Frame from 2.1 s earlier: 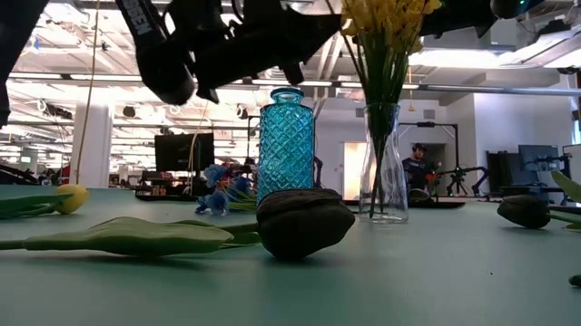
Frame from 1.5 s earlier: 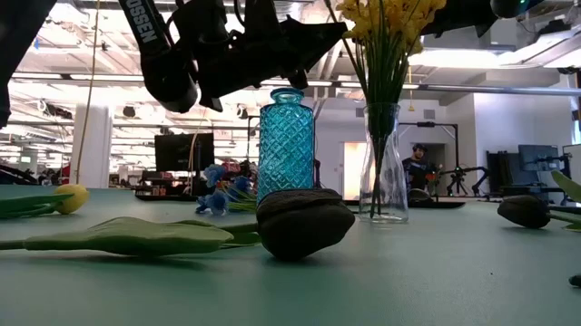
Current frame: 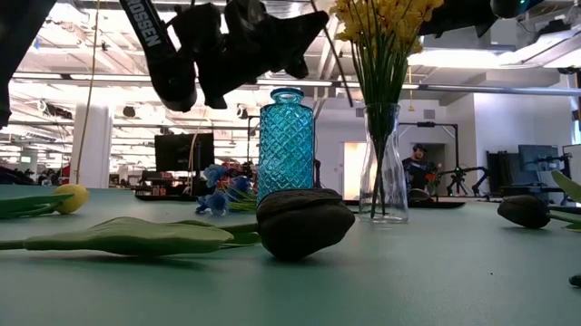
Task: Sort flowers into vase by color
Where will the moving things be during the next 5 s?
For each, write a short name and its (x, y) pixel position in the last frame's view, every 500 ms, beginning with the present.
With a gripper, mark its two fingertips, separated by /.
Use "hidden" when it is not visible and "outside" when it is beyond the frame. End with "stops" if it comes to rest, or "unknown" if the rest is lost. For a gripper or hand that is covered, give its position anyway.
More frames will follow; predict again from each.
clear glass vase: (383, 165) (383, 165) (383, 165) (383, 165) (383, 165) (438, 183) (492, 201) (492, 201) (492, 201) (491, 201) (482, 197)
bunch of small yellow flowers: (384, 68) (384, 68) (384, 68) (384, 67) (384, 66) (480, 135) (576, 205) (576, 205) (576, 205) (576, 207) hidden
yellow tulip: (311, 3) (311, 5) (321, 4) (328, 11) (335, 20) (325, 37) (307, 50) (272, 37) (249, 34) stops
dark green flower stem: (576, 281) (576, 281) (576, 281) (576, 281) (576, 281) (570, 277) (565, 273) (565, 273) (565, 273) (560, 274) (552, 273)
robot's left gripper: (324, 14)/(324, 14) (326, 27)/(326, 27) (335, 11)/(335, 11) (344, 23)/(344, 23) (350, 41)/(350, 41) (356, 74)/(356, 74) (350, 64)/(350, 64) (300, 70)/(300, 70) (280, 63)/(280, 63) stops
robot's right gripper: (352, 19)/(350, 39) (352, 19)/(350, 39) (352, 19)/(350, 39) (352, 19)/(350, 39) (352, 19)/(350, 39) (352, 19)/(350, 39) (357, 35)/(356, 57) (441, 40)/(438, 73) (513, 124)/(517, 144) (569, 205)/(558, 207) outside/(578, 235)

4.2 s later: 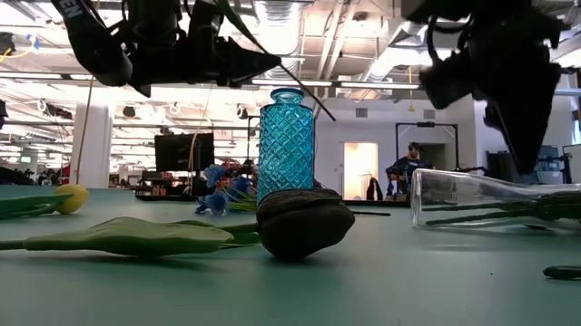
clear glass vase: (492, 201) (491, 201) (477, 194) (451, 132) (497, 163) (481, 158) (429, 146) (410, 164) (400, 189) (397, 199) (398, 199)
bunch of small yellow flowers: (576, 205) (576, 208) hidden (574, 127) (576, 134) (576, 125) (561, 123) (545, 150) (529, 185) (522, 200) (522, 200)
dark green flower stem: (565, 273) (557, 274) (548, 273) (548, 273) (537, 254) stops
robot's right gripper: (528, 163)/(530, 175) outside/(572, 233) (573, 212)/(558, 208) (520, 132)/(510, 140) outside/(579, 158) (560, 133)/(543, 148) (482, 123)/(472, 141) (450, 154)/(434, 158) (443, 193)/(433, 191) (435, 191)/(424, 189) (486, 165)/(478, 162)

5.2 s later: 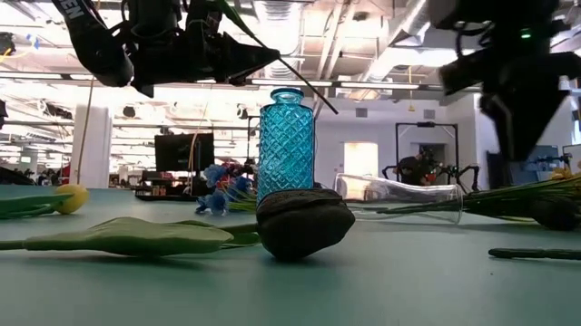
clear glass vase: (398, 199) (398, 199) (383, 196) (361, 195) (342, 197) (343, 197) (343, 197) (343, 197) (360, 191) (375, 184) (379, 168)
bunch of small yellow flowers: (522, 200) (522, 200) (508, 196) (485, 195) (459, 197) (456, 197) (458, 197) (458, 197) (480, 195) (497, 190) (493, 173)
robot's left gripper: (278, 54)/(278, 54) (278, 54)/(278, 54) (278, 54)/(278, 54) (279, 53)/(279, 53) (279, 52)/(279, 52) (279, 55)/(279, 55) (279, 55)/(279, 55) (280, 63)/(280, 63) stops
robot's right gripper: (520, 164)/(509, 163) outside/(562, 184) (566, 209)/(559, 204) (507, 184)/(506, 184) (482, 202)/(479, 200) (434, 149)/(431, 153) (377, 133)/(383, 142) (375, 188)/(374, 187) (390, 226)/(386, 220) (420, 192)/(411, 188) (423, 169)/(410, 165)

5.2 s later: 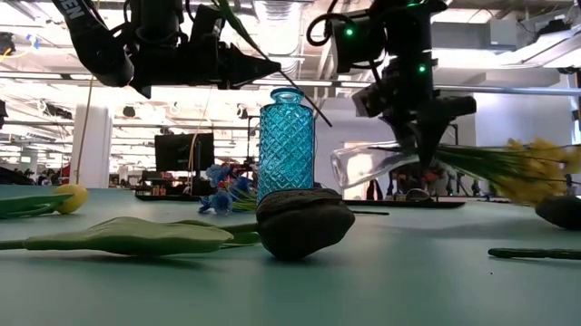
clear glass vase: (381, 162) (373, 142) (384, 127) (417, 154) (426, 165) (424, 169) (422, 171) (419, 171) stops
bunch of small yellow flowers: (491, 167) (442, 117) (407, 67) (425, 82) (439, 93) (439, 96) (437, 98) (432, 98) (426, 100) (421, 101) (417, 102)
yellow tulip: (251, 40) (251, 39) (258, 34) (260, 38) (260, 40) (260, 40) (260, 40) (260, 40) (260, 40) (260, 40) (262, 35)
robot's right gripper: (426, 165)/(410, 159) (408, 140)/(385, 132) (397, 111)/(374, 105) (424, 129)/(400, 128) (432, 139)/(409, 137) (434, 144)/(410, 142) (432, 146)/(408, 143) (433, 150)/(404, 145) (435, 154)/(398, 146) (430, 163)/(389, 149) (432, 166)/(388, 149)

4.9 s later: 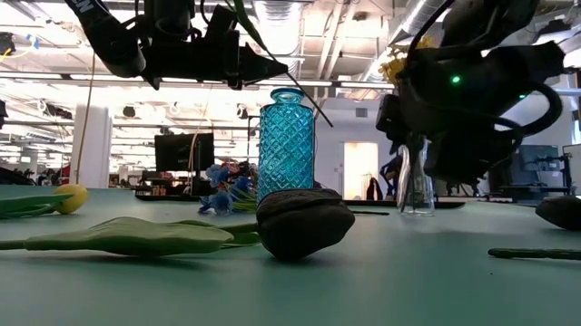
bunch of small yellow flowers: (417, 102) (417, 102) (417, 102) (418, 102) (418, 102) (418, 102) (418, 102) (418, 102) (419, 102) (439, 109) (413, 103)
yellow tulip: (260, 40) (273, 17) (296, 5) (332, 10) (360, 27) (360, 32) (361, 40) (361, 42) (369, 43) (381, 63) (374, 60)
robot's left gripper: (287, 69)/(287, 69) (289, 61)/(289, 61) (318, 6)/(318, 6) (371, 39)/(371, 39) (378, 51)/(378, 51) (379, 58)/(379, 58) (378, 68)/(378, 68) (378, 67)/(378, 67) (384, 68)/(384, 68) (394, 96)/(394, 96) (380, 85)/(380, 85)
robot's right gripper: (432, 167)/(388, 151) (430, 178)/(389, 137) (540, 227)/(486, 194) (486, 137)/(468, 149) (465, 143)/(450, 153) (460, 146)/(448, 155) (456, 146)/(445, 155) (453, 142)/(443, 153) (451, 141)/(442, 152) (446, 141)/(439, 151) (446, 141)/(439, 151)

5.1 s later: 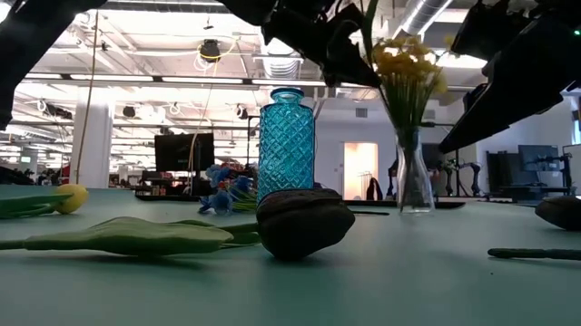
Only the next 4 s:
yellow tulip: (372, 59) (377, 63) (384, 78) (393, 87) (392, 97) stops
robot's left gripper: (379, 83)/(379, 83) (381, 86)/(381, 86) (393, 109)/(393, 109) (395, 118)/(396, 118) (381, 98)/(385, 93) (331, 73)/(329, 65) (249, 38)/(246, 21) (100, 95)/(107, 78) outside/(4, 149)
robot's right gripper: (446, 141)/(438, 151) (444, 138)/(437, 150) (441, 136)/(435, 149) (441, 137)/(434, 150) (441, 138)/(435, 151) (439, 135)/(433, 149) (420, 122)/(421, 140) (404, 130)/(411, 145) (396, 142)/(398, 151)

